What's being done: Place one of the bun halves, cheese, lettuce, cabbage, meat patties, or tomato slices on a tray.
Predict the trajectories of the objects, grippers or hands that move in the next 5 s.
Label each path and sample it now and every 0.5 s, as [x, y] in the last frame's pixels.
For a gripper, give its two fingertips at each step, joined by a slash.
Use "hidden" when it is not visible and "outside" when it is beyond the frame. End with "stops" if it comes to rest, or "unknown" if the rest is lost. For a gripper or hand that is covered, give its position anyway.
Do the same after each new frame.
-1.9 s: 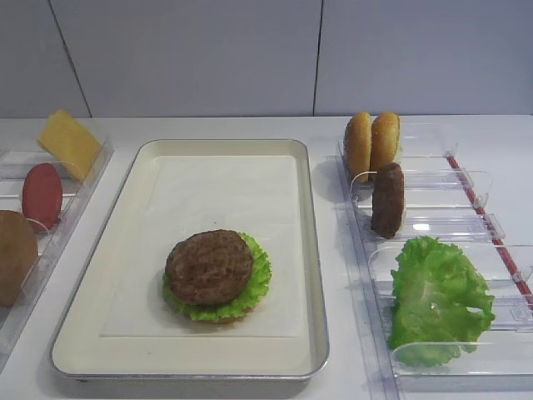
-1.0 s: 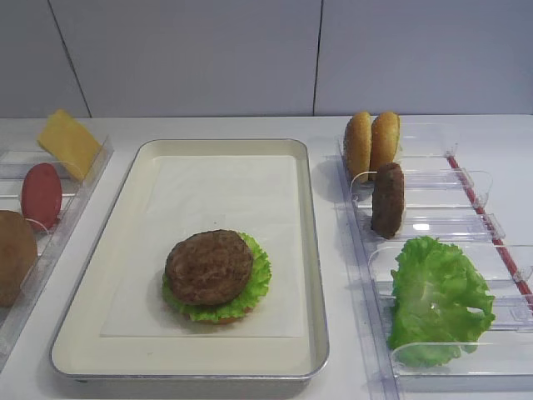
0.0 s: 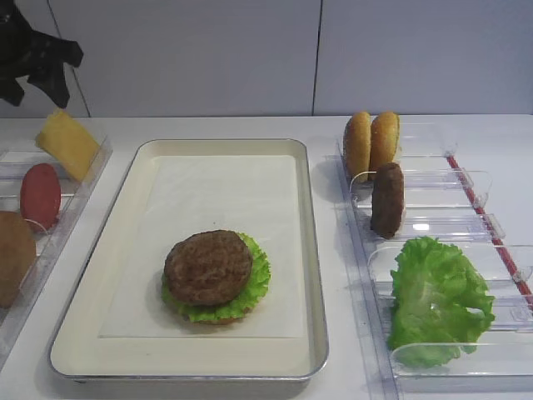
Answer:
yellow cheese slice: [69, 145] [69, 145] [69, 145] [69, 144] [66, 123] [49, 59] [52, 109] [153, 176] [224, 229] [214, 240] [211, 248]
robot's left gripper: [28, 98]/[62, 99] [51, 112]/[82, 113] [58, 120]/[82, 120] [65, 132]/[73, 132] [69, 115]/[69, 115] [38, 31]/[38, 31] [20, 123]/[20, 123] [142, 196]/[142, 196] [215, 224]/[215, 224] [198, 237]/[198, 237] [191, 249]/[191, 249]

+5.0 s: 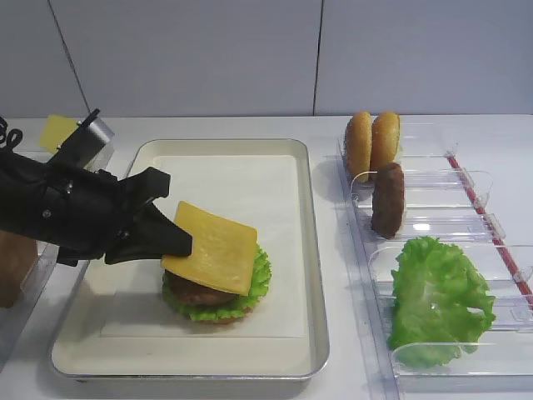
robot's left gripper: [191, 249]/[191, 249] [185, 255]/[188, 253] [175, 258]/[190, 250] [142, 247]/[160, 242] [43, 182]/[65, 185] outside outside stops

